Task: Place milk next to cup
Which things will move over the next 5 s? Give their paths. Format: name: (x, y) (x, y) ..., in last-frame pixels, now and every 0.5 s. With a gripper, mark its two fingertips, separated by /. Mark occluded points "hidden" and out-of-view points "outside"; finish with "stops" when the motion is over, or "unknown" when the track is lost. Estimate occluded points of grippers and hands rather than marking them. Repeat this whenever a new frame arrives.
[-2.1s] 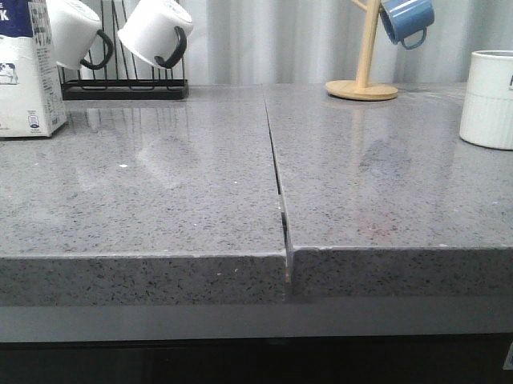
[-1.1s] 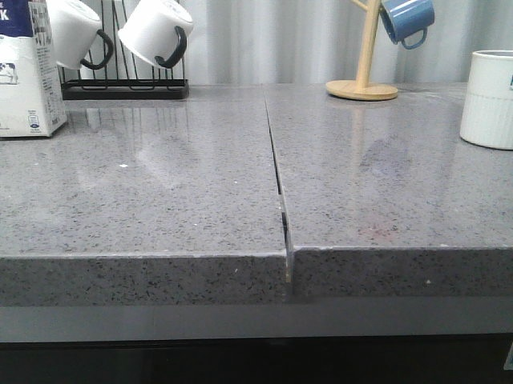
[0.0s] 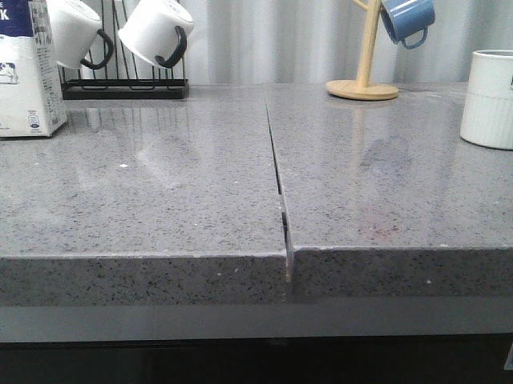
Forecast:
white HOME mug: (500, 99) (503, 99) (506, 98) (493, 87) (455, 59) (324, 63) (299, 100) (295, 103) stops
robot's right gripper: outside outside outside outside (497, 79)/(501, 79) (360, 84)/(363, 84) (335, 116)/(340, 116) (326, 112)/(352, 110) (395, 72)/(398, 72) (511, 23)/(511, 23) outside

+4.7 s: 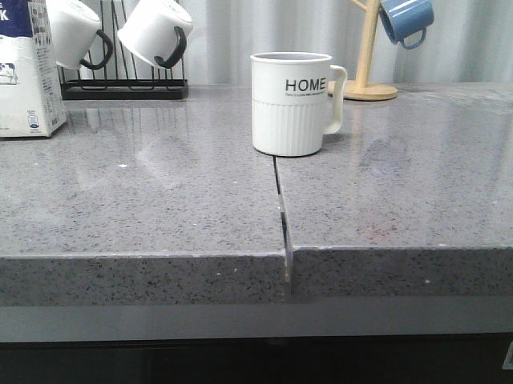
blue and white milk carton: (22, 64) (22, 64) (22, 64) (22, 64) (22, 64) (22, 64) (22, 64) (22, 64) (19, 64) (41, 62) (103, 55)
robot's left gripper: outside outside outside outside outside outside outside outside/(24, 8) outside/(21, 12) outside/(30, 15) outside

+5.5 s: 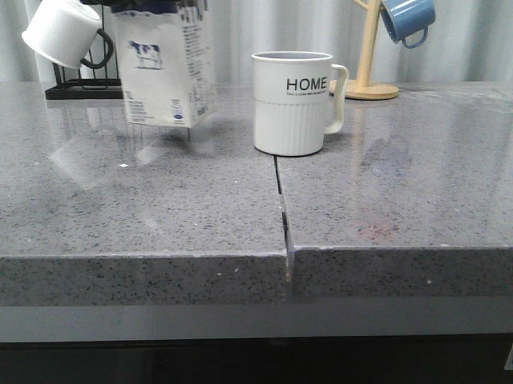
blue and white milk carton: (164, 49) (191, 65) (198, 69) stops
robot's left gripper: outside (191, 8)/(229, 1) (186, 12)/(240, 2) (168, 5)/outside outside outside stops

